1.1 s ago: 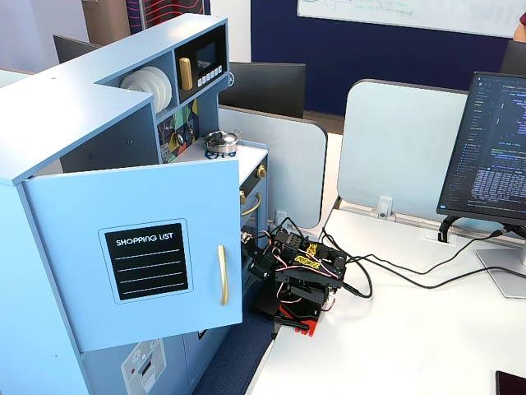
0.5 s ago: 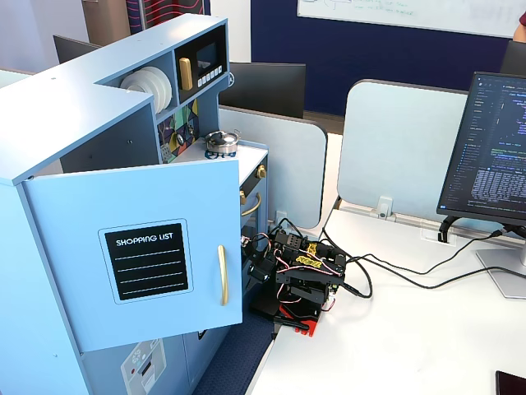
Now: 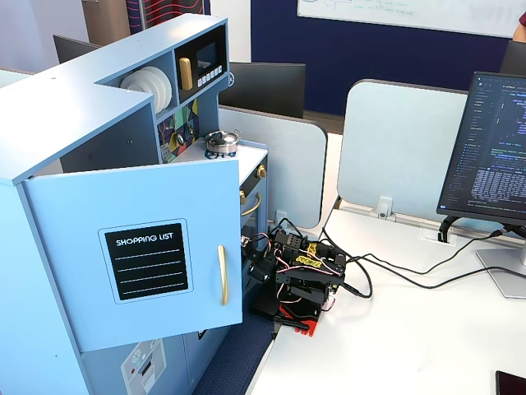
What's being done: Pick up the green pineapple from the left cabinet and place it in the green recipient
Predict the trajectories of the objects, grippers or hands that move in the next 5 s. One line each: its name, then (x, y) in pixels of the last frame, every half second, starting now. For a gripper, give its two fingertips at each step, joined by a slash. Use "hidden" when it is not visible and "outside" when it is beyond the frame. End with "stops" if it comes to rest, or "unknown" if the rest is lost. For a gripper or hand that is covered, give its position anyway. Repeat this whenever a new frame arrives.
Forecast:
black robot gripper: (228, 286)/(226, 290) (217, 273)/(215, 279) (206, 261)/(204, 268) (193, 248)/(190, 259) (175, 238)/(171, 255) (158, 237)/(154, 256) (147, 243)/(143, 258) (146, 246)/(144, 256) (159, 238)/(156, 248) (193, 213)/(190, 222) (199, 184)/(196, 194)

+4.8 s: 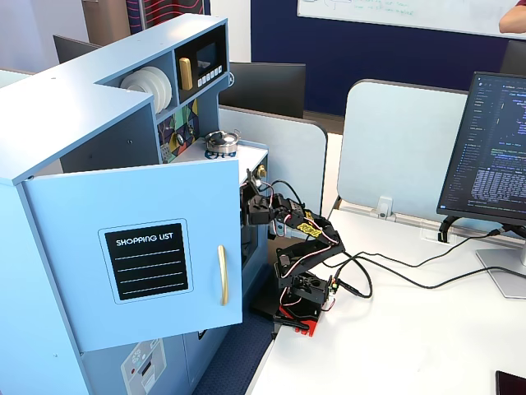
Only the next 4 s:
green toy pineapple: hidden (188, 167) (166, 158) hidden hidden hidden hidden hidden hidden
black robot gripper: (206, 196)/(204, 206) (188, 166)/(185, 175) (167, 159)/(163, 167) (164, 155)/(162, 170) (173, 160)/(173, 174) (190, 204)/(189, 214) (207, 248)/(205, 254) (216, 266)/(214, 271) (223, 277)/(221, 282)

